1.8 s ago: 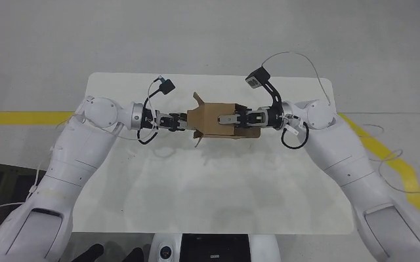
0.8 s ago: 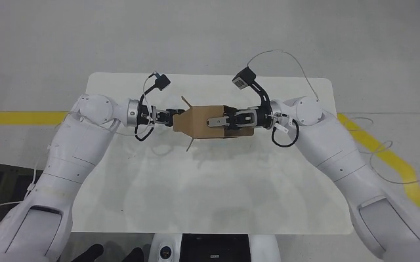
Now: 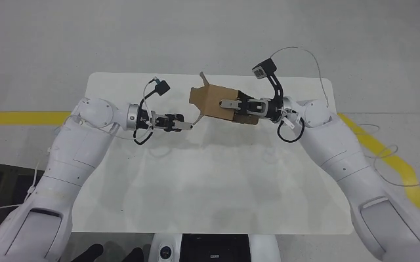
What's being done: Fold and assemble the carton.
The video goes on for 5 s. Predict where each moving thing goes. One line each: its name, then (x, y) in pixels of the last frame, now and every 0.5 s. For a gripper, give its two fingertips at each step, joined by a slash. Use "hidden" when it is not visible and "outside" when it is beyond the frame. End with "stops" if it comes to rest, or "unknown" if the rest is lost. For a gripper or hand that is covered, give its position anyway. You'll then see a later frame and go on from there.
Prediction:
brown cardboard carton: (220, 103) (219, 105) (217, 107) (222, 96) (215, 105) (210, 110) (205, 116) (209, 125) (213, 135) (213, 136) (215, 130)
robot's left gripper: (183, 123)/(190, 126) (186, 128)/(194, 133) (184, 120)/(190, 124) (185, 127)/(193, 133) (182, 117)/(191, 120) (180, 117)/(189, 120) (181, 119)/(190, 123) (180, 119)/(188, 122) (170, 110)/(178, 109) (181, 120)/(191, 122) (182, 121)/(191, 124)
robot's right gripper: (220, 103)/(220, 103) (221, 102)/(221, 102) (216, 107)/(216, 107) (221, 96)/(221, 96) (213, 105)/(213, 105) (204, 114)/(204, 114) (201, 116)/(201, 116) (204, 116)/(204, 116) (211, 133)/(211, 133) (209, 140)/(209, 140) (213, 130)/(213, 130)

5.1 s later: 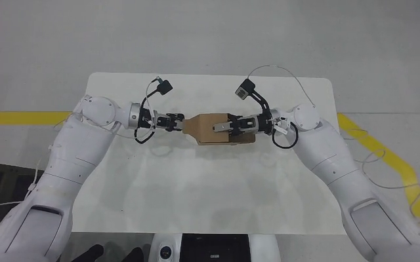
brown cardboard carton: (215, 128) (216, 126) (216, 124) (217, 122) (221, 119) (220, 118) (218, 117) (217, 116) (213, 117) stops
robot's left gripper: (183, 123)/(192, 127) (184, 123)/(193, 127) (184, 123)/(193, 127) (176, 113)/(184, 115) (182, 117)/(193, 123) (176, 114)/(190, 117) (174, 112)/(186, 112) (179, 117)/(191, 118) (183, 119)/(192, 119) (185, 120)/(193, 118) (181, 117)/(189, 115)
robot's right gripper: (213, 129)/(213, 129) (206, 132)/(206, 132) (206, 131)/(206, 131) (221, 118)/(221, 118) (218, 118)/(218, 118) (217, 118)/(217, 118) (214, 117)/(214, 117) (210, 116)/(209, 116) (205, 117)/(205, 117) stops

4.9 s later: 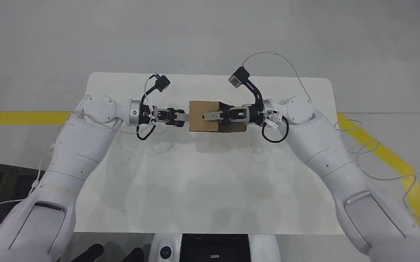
brown cardboard carton: (211, 117) (221, 129) (221, 132) (221, 135) (221, 136) (221, 136) (221, 136) (221, 135) (221, 131) (220, 129) (219, 132)
robot's left gripper: (184, 119)/(192, 117) (175, 108)/(182, 113) (171, 107)/(179, 132) (177, 112)/(185, 148) (184, 113)/(195, 153) (189, 114)/(198, 156) (184, 113)/(194, 153) (198, 114)/(206, 153) (205, 113)/(212, 150) (202, 109)/(211, 146) (204, 112)/(211, 149)
robot's right gripper: (203, 117)/(203, 117) (213, 126)/(213, 126) (210, 130)/(212, 134) (220, 122)/(222, 134) (231, 124)/(231, 132) (240, 124)/(238, 131) (240, 128)/(239, 135) (237, 143)/(235, 153) (236, 136)/(233, 146) (240, 124)/(237, 136) (229, 127)/(227, 139)

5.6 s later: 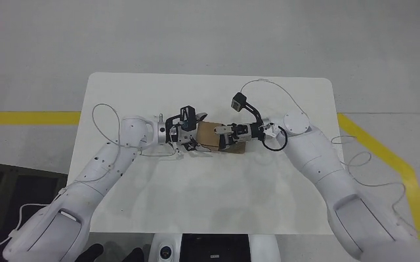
robot's right gripper: (217, 130)/(216, 142) (222, 126)/(218, 139) (233, 124)/(231, 135) (223, 131)/(224, 141) (219, 132)/(217, 144) (212, 131)/(210, 144) (214, 128)/(211, 142) (233, 126)/(233, 137) (243, 136)/(245, 147) (237, 141)/(238, 154) (241, 134)/(241, 149)

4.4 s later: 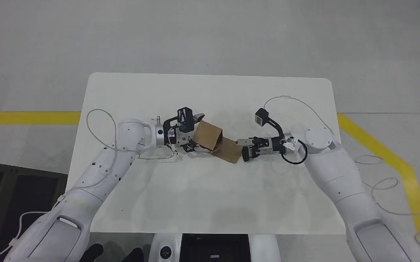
brown cardboard carton: (214, 141) (213, 140) (212, 140) (210, 139) (209, 138) stops
robot's right gripper: (238, 142)/(240, 154) (241, 134)/(241, 148) (236, 134)/(234, 151) (240, 128)/(230, 144) (227, 129)/(223, 145) (220, 130)/(218, 145) (221, 131)/(219, 142) (219, 136)/(219, 142) (219, 140)/(219, 143) stops

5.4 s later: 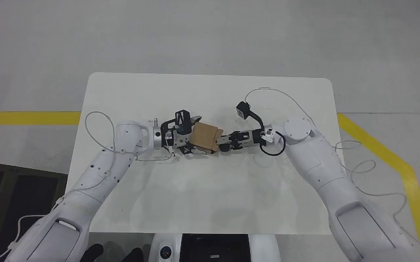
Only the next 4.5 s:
robot's left gripper: (199, 117)/(205, 154) (200, 117)/(205, 155) (200, 118)/(206, 155) (200, 118)/(206, 155) (199, 117)/(205, 154) (200, 117)/(205, 155) (193, 114)/(200, 151) (173, 106)/(184, 144) (151, 97)/(166, 129) (135, 82)/(154, 113)
robot's right gripper: (216, 142)/(218, 144) (214, 142)/(216, 144) (215, 140)/(217, 143) (220, 141)/(221, 142) (215, 146)/(215, 146) (212, 146)/(212, 146) (216, 143)/(216, 143) (229, 127)/(231, 129) (261, 103)/(262, 97) (294, 82)/(297, 75)

